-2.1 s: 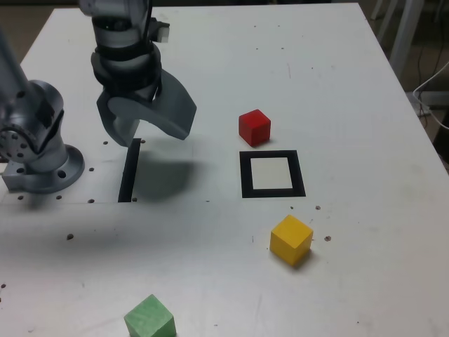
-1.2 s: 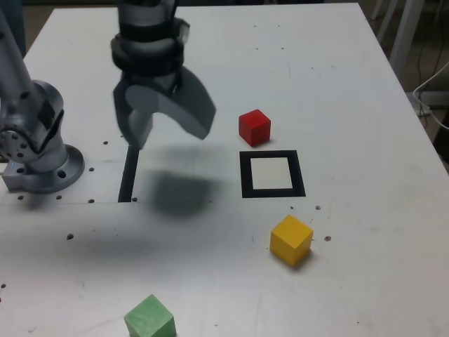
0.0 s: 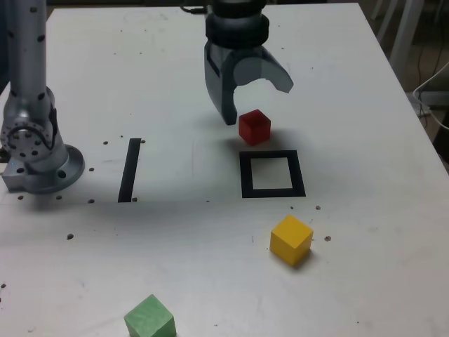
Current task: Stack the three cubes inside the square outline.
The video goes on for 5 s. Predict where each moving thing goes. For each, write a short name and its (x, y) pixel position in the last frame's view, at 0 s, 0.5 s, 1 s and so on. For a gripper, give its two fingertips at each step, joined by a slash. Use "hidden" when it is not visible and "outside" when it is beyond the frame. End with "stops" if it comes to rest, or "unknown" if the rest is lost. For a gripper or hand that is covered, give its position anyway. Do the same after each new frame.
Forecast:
red cube: (255, 128) (255, 128) (254, 128) (250, 128) (245, 129) (257, 127) (267, 150) (272, 159) stops
gripper: (282, 106)/(230, 116) (279, 117)/(232, 127) (263, 127)/(234, 133) (255, 137)/(234, 142) (254, 134)/(233, 138) (270, 134)/(246, 137) (281, 158)/(256, 159) (286, 168)/(260, 168) (298, 170)/(260, 170) (308, 169)/(250, 166) (308, 152)/(244, 151)

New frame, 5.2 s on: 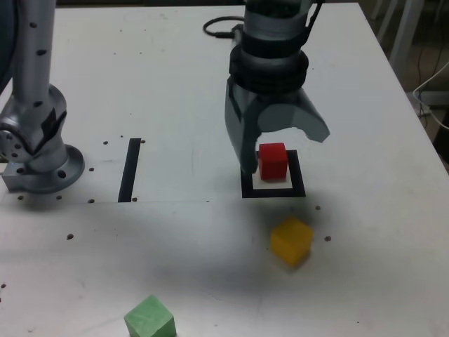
yellow cube: (291, 240) (291, 240) (291, 240) (291, 240) (291, 240) (286, 241) (275, 234) (264, 199) (250, 161) (256, 145) (276, 138)
gripper: (313, 151)/(249, 159) (307, 164)/(248, 182) (301, 199)/(245, 220) (309, 215)/(256, 240) (306, 246)/(264, 267) (288, 254)/(263, 267) (285, 245)/(265, 255) (272, 206)/(249, 215) (257, 177)/(232, 177) (277, 157)/(253, 158) (288, 149)/(265, 150)

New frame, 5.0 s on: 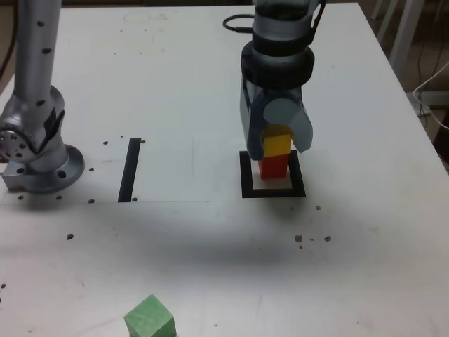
gripper: (288, 149)/(265, 150) (284, 153)/(262, 153) (288, 151)/(264, 151) (291, 154)/(260, 154) (317, 152)/(256, 152) (301, 141)/(237, 139) (249, 166)/(178, 157) (212, 224)/(136, 199) (180, 284)/(107, 244) outside/(103, 292) outside

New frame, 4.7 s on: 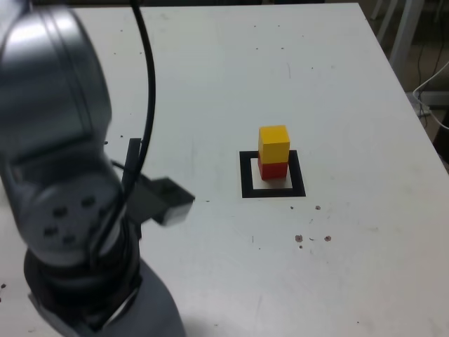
green cube: hidden hidden hidden hidden hidden hidden (215, 180) (251, 140) (274, 117) (279, 120) (278, 120)
gripper: outside/(99, 321) outside/(109, 334) outside/(130, 324) outside/(137, 329) outside/(139, 332) (177, 272)/(162, 263) (224, 195)/(208, 188) (270, 145)/(253, 142) (279, 126)/(263, 125) (288, 135)/(272, 134) (283, 132)/(268, 131)

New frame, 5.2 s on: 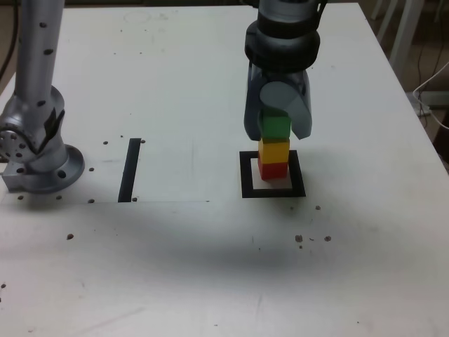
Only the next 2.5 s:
gripper: (281, 133)/(266, 132) (284, 136)/(267, 134) (327, 136)/(262, 130) (313, 115)/(243, 109) (242, 116)/(174, 104) (194, 150)/(131, 135)

